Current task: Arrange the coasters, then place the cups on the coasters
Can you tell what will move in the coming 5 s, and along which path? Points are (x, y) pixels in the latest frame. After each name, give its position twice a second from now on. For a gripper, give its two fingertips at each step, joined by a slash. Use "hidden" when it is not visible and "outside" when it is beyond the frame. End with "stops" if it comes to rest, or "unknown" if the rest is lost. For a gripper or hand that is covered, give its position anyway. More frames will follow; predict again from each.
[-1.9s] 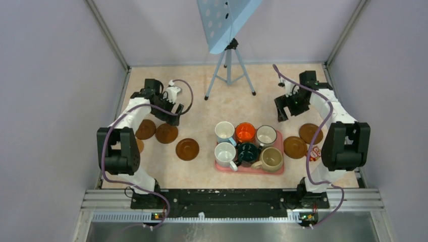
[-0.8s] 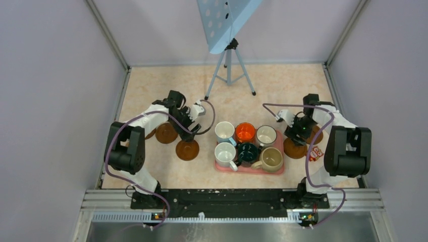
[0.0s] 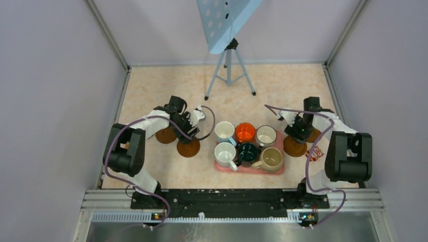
dark brown wooden coaster: (189, 147) (190, 132) (186, 120) (175, 117) (172, 116) (168, 115) (167, 114) (166, 113) (169, 114) (174, 116) (176, 117)
dark brown wooden coaster: (295, 146) (289, 130) (277, 118) (257, 111) (238, 111) (224, 107) (217, 108) (211, 110) stops
dark brown wooden coaster: (310, 133) (308, 121) (307, 114) (307, 114) hidden (307, 114) stops
robot's left gripper: (183, 132)/(189, 142) (186, 122)/(193, 127) (178, 115)/(185, 118) (164, 115)/(172, 116) (160, 115)/(169, 116) (156, 113)/(164, 113) (154, 111)/(163, 112) (154, 110)/(165, 110) (157, 109)/(170, 109) (178, 105)/(190, 109) (157, 117)/(170, 122)
robot's right gripper: (297, 141)/(301, 133) (294, 125)/(299, 120) (278, 113)/(281, 110) (259, 107)/(262, 104) (239, 107)/(241, 103) (221, 106)/(222, 103) (209, 109)/(210, 106) (208, 111)/(211, 104) (241, 110)/(247, 104) (297, 103)/(306, 101) (314, 112)/(324, 111)

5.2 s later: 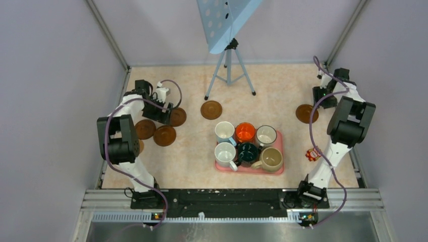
dark brown wooden coaster: (176, 117) (176, 117) (176, 117) (176, 117) (176, 117) (176, 117) (176, 117) (176, 117) (174, 118) (167, 125) (167, 125)
dark brown wooden coaster: (165, 136) (165, 136) (165, 136) (165, 136) (165, 136) (165, 136) (165, 136) (165, 136) (164, 137) (160, 145) (160, 146)
dark brown wooden coaster: (211, 110) (211, 110) (211, 110) (211, 110) (211, 110) (211, 110) (211, 110) (209, 109) (198, 109) (168, 107) (155, 105)
dark brown wooden coaster: (307, 114) (304, 115) (298, 116) (275, 113) (254, 112) (235, 114) (231, 116) (230, 117) (217, 116) (188, 111) (176, 105)
robot's left gripper: (156, 119)/(169, 124) (152, 118)/(166, 122) (152, 119)/(166, 123) (151, 119)/(165, 122) (150, 119)/(164, 121) (171, 104)/(184, 108) (199, 104)/(209, 111) (217, 109)/(228, 118) (205, 110)/(215, 115) (173, 108)/(183, 110) (158, 103)/(172, 103)
robot's right gripper: (314, 109)/(323, 108) (300, 110)/(308, 108) (304, 120)/(314, 119) (286, 114)/(291, 113) (258, 108)/(262, 107) (243, 109)/(243, 109) (239, 111)/(245, 112) (258, 103)/(264, 105) (259, 104)/(265, 105) (259, 107)/(265, 108) (260, 108)/(266, 109)

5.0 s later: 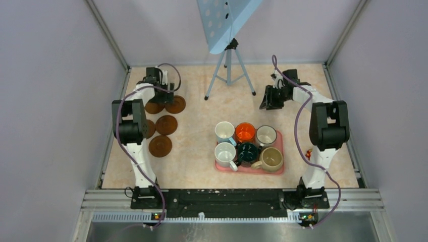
dark brown wooden coaster: (167, 125) (167, 125) (167, 125) (167, 125) (167, 125) (167, 125) (167, 125) (167, 125) (167, 125) (173, 128) (180, 125)
dark brown wooden coaster: (175, 104) (175, 102) (175, 102) (176, 102) (177, 100) (179, 99) stops
robot's left gripper: (158, 103)/(172, 103) (160, 97)/(175, 98) (163, 94)/(177, 96) (169, 103)/(178, 105) (180, 101)/(186, 103) (186, 96)/(193, 99) (170, 91)/(182, 93) (153, 117)/(164, 120) (155, 119)/(164, 124) (167, 120)/(173, 125) (175, 117)/(181, 121)
robot's right gripper: (260, 108)/(266, 109) (261, 108)/(267, 109) (261, 109)/(267, 110) (262, 108)/(268, 109) (272, 103)/(278, 104) (274, 103)/(280, 104) (274, 101)/(280, 102) (271, 102)/(284, 101) (273, 100)/(287, 98) stops

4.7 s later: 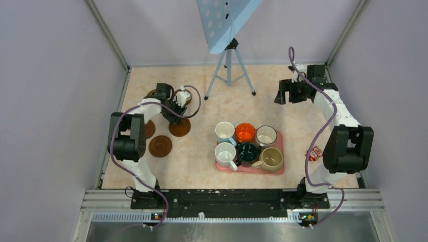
dark brown wooden coaster: (160, 146) (160, 146) (160, 146) (160, 146) (160, 146) (160, 146) (160, 146) (160, 146) (160, 146) (161, 147) (172, 151)
dark brown wooden coaster: (145, 129) (145, 129) (145, 129) (145, 129) (146, 129) (150, 126) (152, 122) stops
robot's left gripper: (174, 119)/(180, 123) (175, 116)/(181, 120) (159, 110)/(170, 114) (129, 124)/(142, 127) (135, 127)/(145, 130) (144, 121)/(153, 124) (143, 117)/(151, 119) (141, 111)/(153, 115) (148, 131)/(158, 138) (156, 139)/(163, 147) (171, 142)/(175, 149)

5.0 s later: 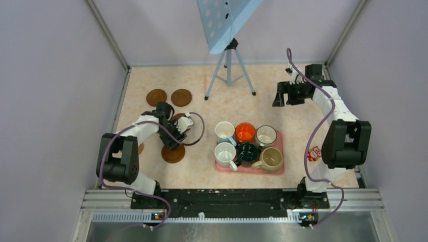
light tan wooden coaster: (134, 147) (134, 147) (134, 147) (134, 147) (134, 147) (143, 152) (145, 153) (147, 154) stops
robot's left gripper: (172, 142)/(176, 149) (175, 142)/(181, 152) (151, 126)/(162, 132) (119, 139)/(131, 139) (126, 143)/(134, 144) (137, 148)/(142, 149) (141, 150)/(146, 152) (138, 145)/(149, 148) (171, 125)/(178, 134) (202, 133)/(207, 136) (213, 145)/(219, 146)
robot's right gripper: (273, 105)/(286, 103) (273, 105)/(286, 103) (272, 105)/(285, 103) (272, 103)/(285, 101) (273, 102)/(286, 100) (273, 104)/(286, 101) (273, 105)/(286, 103) (273, 105)/(286, 102) (276, 110)/(287, 107) (280, 129)/(286, 127) (276, 138)/(281, 138)

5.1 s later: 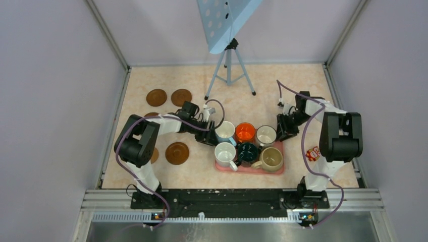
pink tray: (249, 152) (249, 152) (249, 152) (249, 152) (247, 150) (240, 143) (238, 134) (241, 130) stops
light blue mug with white inside: (225, 132) (226, 131) (226, 131) (226, 131) (223, 130) (218, 122) (217, 113) (220, 109) stops
orange mug: (245, 132) (245, 132) (245, 132) (245, 132) (243, 131) (237, 124) (235, 115) (239, 112) stops
white mug with dark rim: (266, 136) (266, 136) (266, 136) (266, 136) (263, 134) (257, 127) (254, 119) (257, 115) stops
white mug: (225, 154) (225, 154) (225, 154) (225, 154) (223, 153) (216, 144) (214, 134) (218, 130) stops
dark green mug: (247, 153) (247, 153) (247, 153) (247, 153) (244, 151) (238, 144) (235, 134) (239, 130) stops
beige mug: (271, 159) (271, 159) (271, 159) (271, 159) (268, 157) (260, 150) (257, 141) (260, 137) stops
robot's left gripper: (214, 145)/(220, 145) (218, 145)/(220, 145) (217, 145)/(220, 145) (217, 144)/(219, 145) (215, 143)/(215, 143) (209, 133)/(209, 133) (209, 125)/(209, 125) (212, 122)/(213, 122) (192, 106)/(205, 107) (180, 97)/(195, 105) (203, 127)/(218, 136)
robot's right gripper: (276, 140)/(280, 140) (277, 143)/(279, 143) (284, 140)/(290, 139) (279, 142)/(282, 142) (278, 141)/(279, 141) (270, 134)/(270, 134) (269, 127)/(270, 127) (273, 123)/(274, 124) (274, 106)/(285, 106) (281, 92)/(299, 90) (287, 97)/(306, 94)

